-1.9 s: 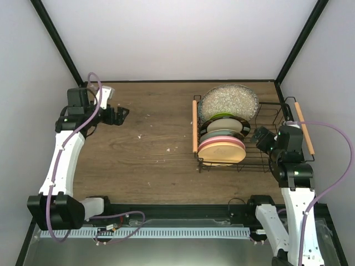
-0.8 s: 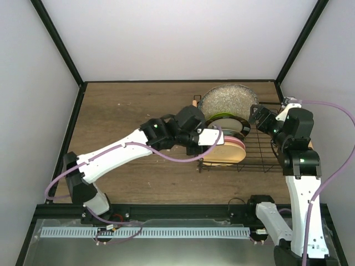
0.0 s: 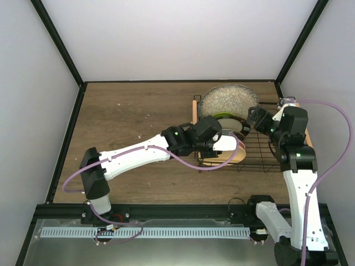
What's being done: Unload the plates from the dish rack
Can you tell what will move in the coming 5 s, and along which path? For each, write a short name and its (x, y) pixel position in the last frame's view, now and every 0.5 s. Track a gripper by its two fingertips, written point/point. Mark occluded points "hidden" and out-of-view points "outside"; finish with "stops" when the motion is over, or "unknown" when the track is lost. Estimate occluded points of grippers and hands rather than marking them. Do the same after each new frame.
yellow plate: (222, 154) (222, 154) (222, 154) (222, 153) (223, 152) (231, 152) (233, 149) (231, 130) (177, 68) (155, 87) (164, 108)
robot's left gripper: (222, 140)/(223, 148) (223, 142)/(224, 149) (223, 144)/(224, 148) (223, 141)/(223, 144) (226, 143)/(226, 145) (234, 136)/(234, 137) (232, 131)/(233, 132) (229, 117)/(229, 118) (162, 52)/(163, 53) (129, 93)/(129, 93) (147, 108)/(148, 107)
robot's right gripper: (250, 109)/(271, 119) (250, 110)/(270, 120) (250, 110)/(271, 120) (251, 111)/(271, 121) (251, 112)/(271, 122) (252, 112)/(271, 123) (261, 109)/(280, 122) (265, 106)/(283, 120) (264, 106)/(281, 122) (262, 106)/(279, 121) (267, 108)/(285, 124)

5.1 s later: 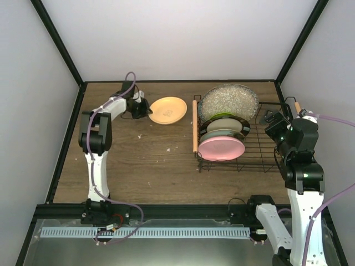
pink plate: (221, 149) (221, 149) (221, 149) (221, 149) (221, 149) (221, 149) (221, 149) (223, 149) (225, 145) (236, 114) (160, 30)
robot's left gripper: (151, 112)/(151, 112) (150, 112)/(156, 110) (138, 74)/(151, 72) (203, 110)/(206, 128) (213, 136)/(211, 151) (217, 137)/(215, 150) (219, 136)/(218, 144) (221, 137)/(221, 141) (225, 130)/(225, 133) (229, 98)/(229, 100) (109, 13)/(110, 13)
robot's right gripper: (268, 109)/(285, 126) (271, 110)/(288, 128) (270, 111)/(288, 128) (263, 110)/(280, 125) (263, 110)/(280, 125) (264, 111)/(282, 126) (266, 112)/(285, 126) (267, 112)/(285, 127) (268, 112)/(286, 128) (269, 113)/(285, 130) (265, 116)/(280, 132)

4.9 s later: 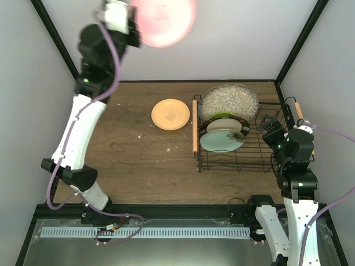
pink plate: (163, 16) (150, 87) (170, 99) (170, 106) (172, 112) stops
robot's left gripper: (134, 9)/(136, 9) (130, 91)/(131, 91) (153, 100)/(154, 99) (153, 106)/(155, 105) (153, 109)/(163, 105) (138, 80)/(154, 75) (215, 119)/(215, 133) (221, 126)/(220, 138) (225, 128)/(224, 138) (227, 131)/(227, 132) (228, 129)/(228, 130)
robot's right gripper: (266, 116)/(281, 132) (264, 114)/(279, 131) (269, 115)/(285, 133) (272, 117)/(288, 134) (273, 118)/(289, 136) (273, 118)/(289, 136) (270, 118)/(285, 135) (271, 119)/(286, 137) (272, 120)/(289, 137) (274, 121)/(291, 138) (275, 122)/(291, 140)

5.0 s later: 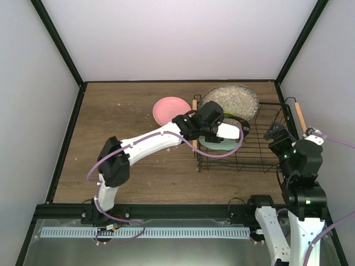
mint plate with flower: (221, 139) (232, 128) (201, 54) (123, 82) (126, 99) (128, 110) (128, 112) stops
robot's left gripper: (227, 130)/(227, 131) (236, 114)/(236, 116) (181, 40)/(182, 41) (104, 79)/(105, 78) (113, 101)/(114, 101) (111, 108)/(114, 104) (109, 115)/(117, 107) (104, 117)/(115, 107) (148, 46)/(163, 55) (207, 107)/(209, 126) (215, 112)/(216, 127)
robot's right gripper: (275, 122)/(291, 140) (275, 123)/(291, 140) (271, 124)/(285, 142) (264, 119)/(278, 136) (266, 119)/(281, 136) (265, 118)/(280, 135) (265, 118)/(280, 135) (267, 118)/(283, 135) (267, 118)/(283, 135) (272, 122)/(287, 139) (276, 126)/(290, 144)

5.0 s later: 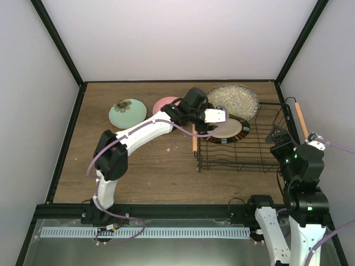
cream plate with dark striped rim: (225, 130) (225, 130) (227, 126) (235, 106) (133, 24) (107, 65) (124, 105) (126, 109) (125, 113) stops
robot's left gripper: (216, 113)/(217, 127) (218, 119)/(219, 121) (219, 116)/(220, 117) (226, 101)/(226, 102) (119, 2)/(120, 2) (95, 78)/(96, 77) (109, 109)/(110, 108) (111, 113)/(112, 113) (111, 121)/(113, 117) (106, 120)/(115, 107) (97, 84)/(108, 73)
robot's right gripper: (276, 126)/(291, 145) (278, 128)/(293, 147) (279, 129)/(293, 148) (278, 129)/(292, 148) (272, 128)/(285, 146) (267, 123)/(280, 140) stops

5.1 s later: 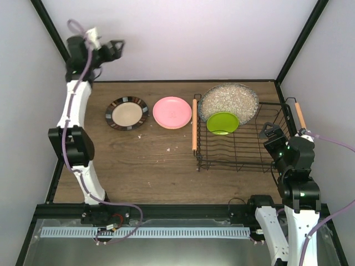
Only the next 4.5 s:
small lime green plate: (222, 124) (222, 124) (222, 124) (222, 124) (222, 124) (222, 123) (222, 123) (223, 121) (228, 114) (181, 37)
robot's left gripper: (108, 47)/(123, 43) (217, 86)/(220, 105) (223, 104)/(223, 118) (225, 110)/(224, 122) (224, 112)/(223, 123) (224, 113)/(224, 116) (224, 113)/(224, 114) (224, 113)/(224, 114) (228, 103)/(228, 104) (173, 30)/(174, 31)
robot's right gripper: (267, 123)/(280, 141) (270, 127)/(283, 145) (271, 129)/(284, 147) (271, 129)/(285, 148) (271, 130)/(285, 148) (272, 129)/(286, 147) (272, 129)/(286, 147) (272, 129)/(286, 147) (271, 129)/(285, 147) (269, 129)/(283, 146)

